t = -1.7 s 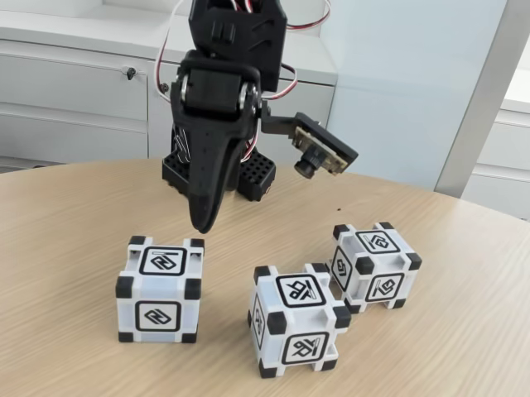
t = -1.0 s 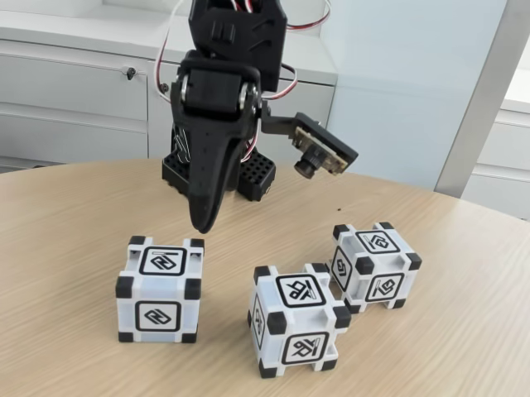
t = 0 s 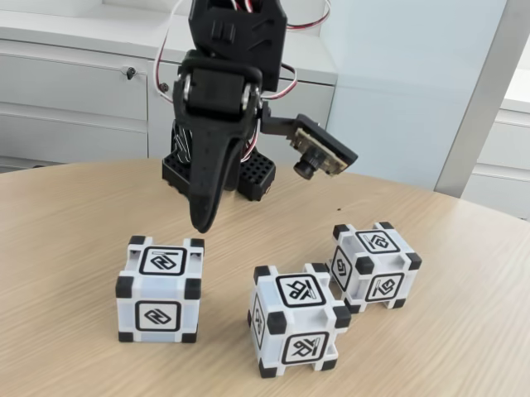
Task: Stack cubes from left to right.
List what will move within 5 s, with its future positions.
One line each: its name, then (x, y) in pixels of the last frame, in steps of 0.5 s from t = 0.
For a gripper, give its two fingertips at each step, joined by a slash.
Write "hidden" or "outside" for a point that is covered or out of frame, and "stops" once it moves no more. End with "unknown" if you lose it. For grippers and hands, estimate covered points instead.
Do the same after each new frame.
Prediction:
white cube with black corners: (374, 266) (374, 266) (374, 266) (374, 266) (374, 266) (374, 266) (374, 266) (374, 266) (374, 268) (380, 258) (326, 232)
black robot gripper: (203, 227)/(202, 232) (269, 185)/(309, 178) (334, 143)/(415, 124) (382, 121)/(494, 93) (358, 175)/(465, 157) (336, 213)/(445, 201) (317, 239)/(421, 238) (318, 261)/(419, 266) (331, 277)/(419, 285) (339, 263)/(420, 278) (288, 232)/(355, 252)

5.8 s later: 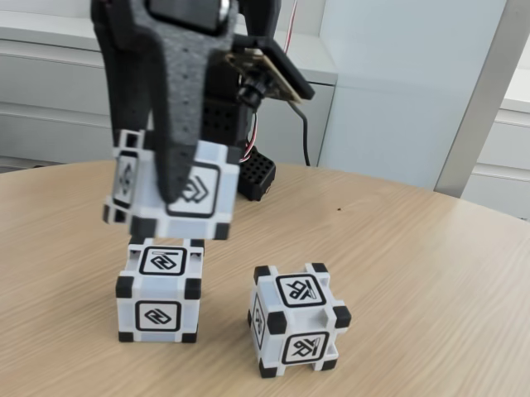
white cube with black corners: (171, 184) (177, 210) (168, 208) (171, 215) (171, 227) (168, 231) (165, 231) stops
black robot gripper: (142, 180)/(170, 202) (155, 207)/(172, 233) (147, 206)/(158, 232) (152, 213)/(162, 241) (159, 217)/(182, 248) (199, 205)/(242, 223) (247, 189)/(314, 191) (294, 173)/(385, 159) (307, 237)/(381, 286) (296, 262)/(355, 339) (286, 278)/(328, 368)

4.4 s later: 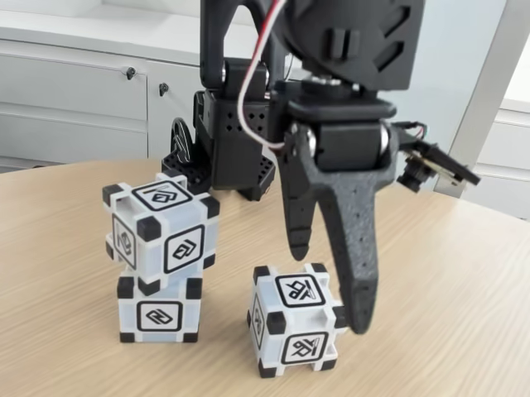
white cube with black corners: (297, 318) (297, 318) (297, 318) (290, 304) (303, 258) (316, 115) (232, 52) (178, 86) (186, 150) (188, 151) (165, 149)
black robot gripper: (299, 260)/(360, 332) (287, 273)/(332, 366) (286, 299)/(313, 375) (282, 310)/(297, 363) (295, 266)/(316, 313) (306, 132)/(334, 159) (227, 70)/(235, 86) (177, 101)/(173, 123) (185, 163)/(185, 199) (187, 165)/(187, 203) (167, 162)/(162, 197)

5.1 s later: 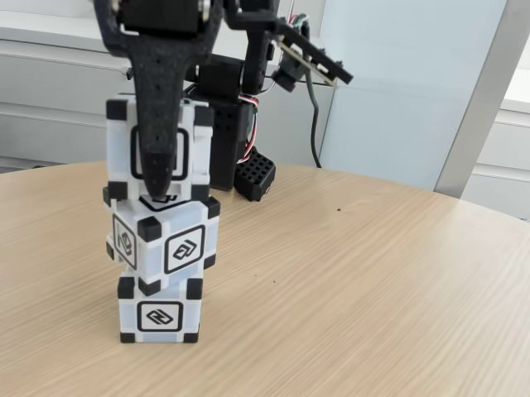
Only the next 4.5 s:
white cube with black corners: (160, 148) (160, 162) stops
black robot gripper: (163, 161)/(157, 196) (163, 161)/(158, 203) (163, 161)/(157, 203) (170, 92)/(162, 119) (181, 54)/(174, 68) outside outside outside outside (301, 242)/(304, 248)

